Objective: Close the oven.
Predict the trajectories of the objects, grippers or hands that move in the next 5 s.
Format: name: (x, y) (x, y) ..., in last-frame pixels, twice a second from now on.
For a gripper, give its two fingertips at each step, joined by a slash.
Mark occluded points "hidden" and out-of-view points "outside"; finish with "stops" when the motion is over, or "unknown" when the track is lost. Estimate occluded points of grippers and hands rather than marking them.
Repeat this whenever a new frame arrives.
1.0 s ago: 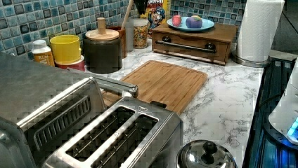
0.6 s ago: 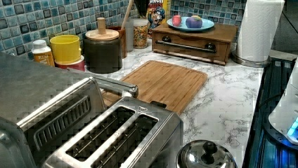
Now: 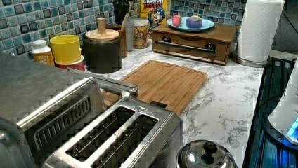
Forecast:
toaster oven door: (92, 92) (92, 92) (92, 92) (92, 92) (92, 92) (92, 92) (92, 92) (91, 90) (89, 86) (86, 84) (81, 81)
black robot gripper: (118, 25)/(121, 26) (114, 41)/(117, 41) (112, 55)/(115, 56) (105, 67)/(108, 68) (102, 85)/(106, 86) (103, 86)/(107, 88) (104, 86)/(108, 87) (105, 80)/(108, 82) (101, 70)/(105, 71) (95, 66)/(98, 68) (81, 62)/(85, 64)

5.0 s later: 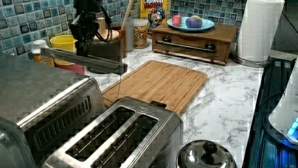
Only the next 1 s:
toaster oven door: (81, 81) (70, 79) (68, 79)
black robot gripper: (81, 62)/(85, 64) (60, 70)/(65, 71) (58, 72)/(63, 74)

